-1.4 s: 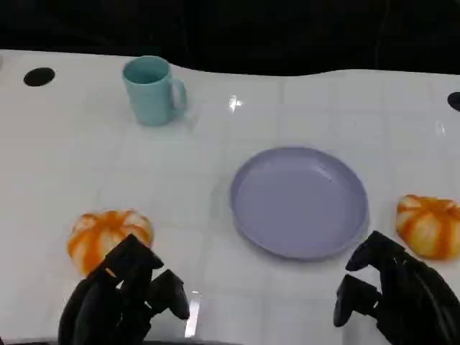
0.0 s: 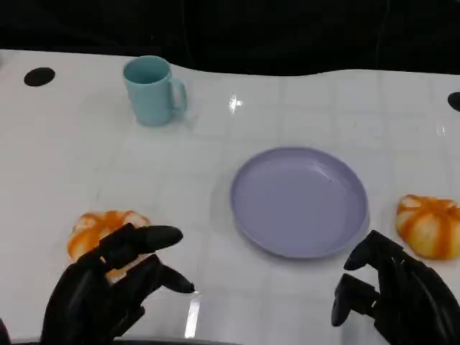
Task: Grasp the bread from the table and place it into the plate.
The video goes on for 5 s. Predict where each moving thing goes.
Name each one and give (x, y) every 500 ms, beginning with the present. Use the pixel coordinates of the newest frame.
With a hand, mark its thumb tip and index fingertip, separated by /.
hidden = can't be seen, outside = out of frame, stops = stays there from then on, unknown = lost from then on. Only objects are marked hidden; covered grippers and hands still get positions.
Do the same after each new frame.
left robot hand: (193, 290)/(181, 234) (182, 294)/(175, 221) (172, 299)/(169, 208) (160, 296)/(161, 200) (145, 288)/(152, 196) (132, 278)/(142, 190) (121, 270)/(137, 190) (117, 268)/(137, 199) (114, 266)/(136, 204) (110, 264)/(134, 210) (109, 260)/(129, 214)

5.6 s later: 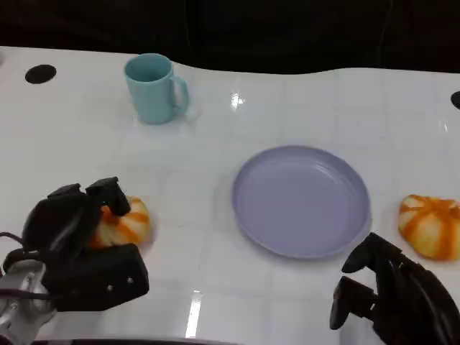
orange-striped bread bun: (109, 225) (133, 196) (152, 187) (190, 175) (224, 175) (247, 179) (264, 180) (277, 186) (284, 188) (277, 196) (280, 200)
left robot hand: (110, 253)/(124, 213) (146, 226)/(147, 184) (166, 217)/(165, 176) (200, 206)/(204, 164) (229, 207)/(238, 165) (248, 211)/(261, 169) (263, 211)/(278, 169) (276, 215)/(292, 174) (284, 216)/(300, 176) (289, 220)/(311, 149) (292, 219)/(310, 144)
right robot hand: (333, 328)/(344, 271) (333, 328)/(344, 271) (333, 328)/(344, 270) (331, 329)/(341, 272) (328, 330)/(338, 273) (326, 331)/(336, 273) (325, 332)/(334, 274) stops

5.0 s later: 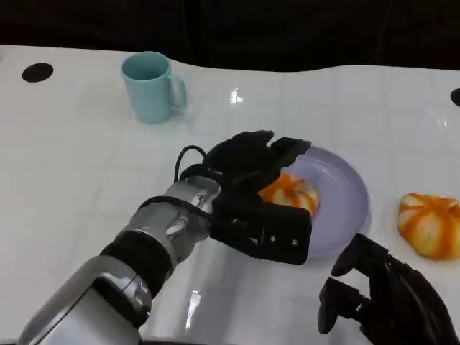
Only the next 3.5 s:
left robot hand: (292, 219)/(310, 144) (287, 214)/(300, 143) (283, 206)/(295, 145) (259, 209)/(276, 172) (243, 236)/(254, 203) (221, 277)/(210, 241) (204, 299)/(184, 254) (190, 316)/(162, 265)

